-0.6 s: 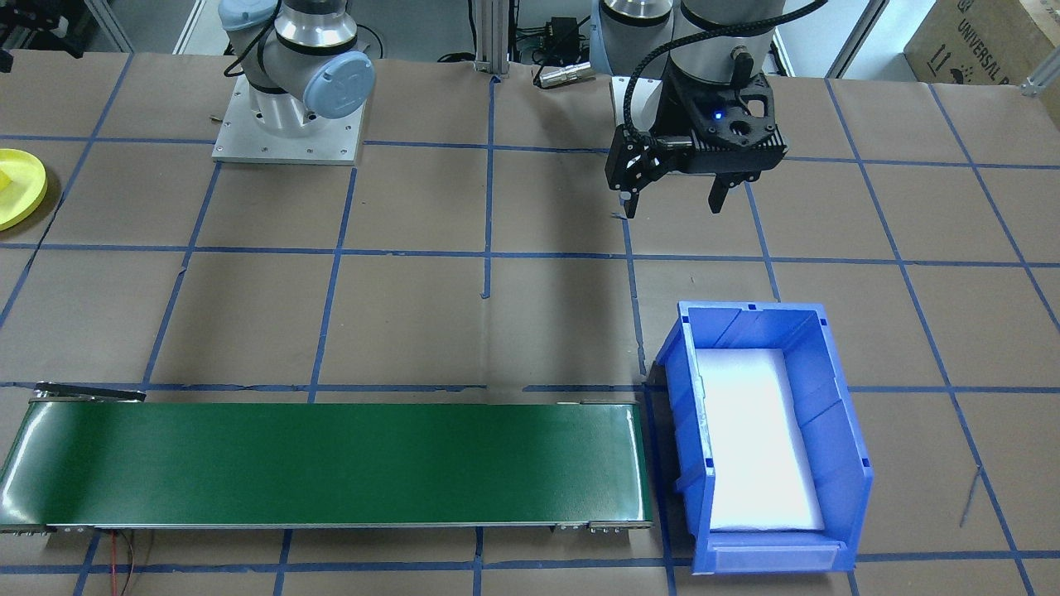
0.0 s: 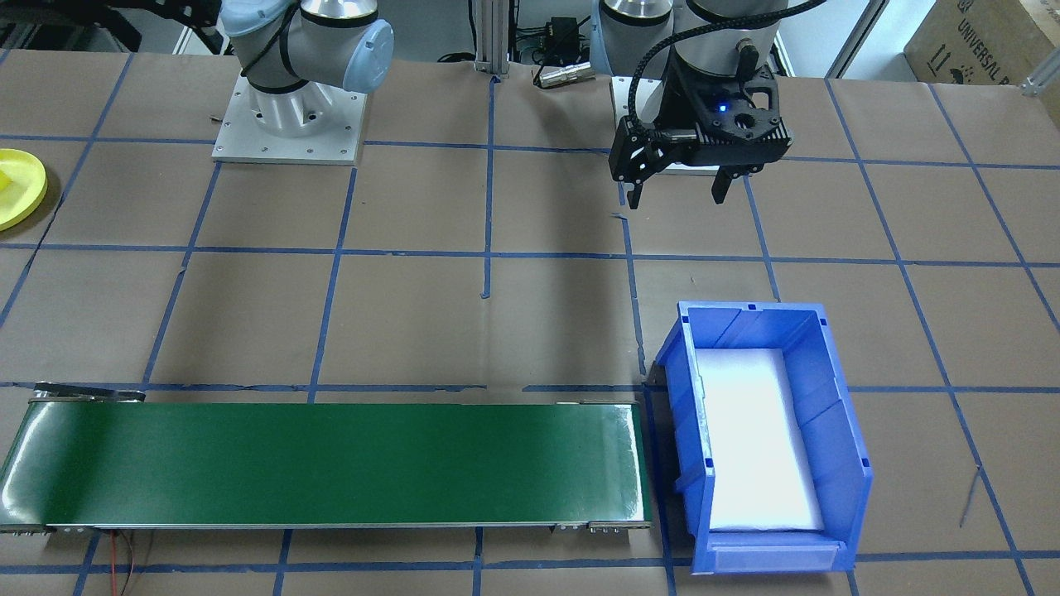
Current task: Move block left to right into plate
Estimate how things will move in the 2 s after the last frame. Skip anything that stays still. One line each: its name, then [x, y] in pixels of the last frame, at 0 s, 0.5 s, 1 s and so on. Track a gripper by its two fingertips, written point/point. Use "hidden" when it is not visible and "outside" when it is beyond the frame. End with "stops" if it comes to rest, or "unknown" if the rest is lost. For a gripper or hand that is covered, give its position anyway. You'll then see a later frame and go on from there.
left gripper: [132, 50]/[217, 50] [158, 95]/[248, 99] [183, 141]/[278, 148] [191, 147]/[285, 158] [192, 144]/[285, 157]
right gripper: [634, 209]/[719, 204] [644, 204]/[728, 195] [654, 200]/[738, 187] stops

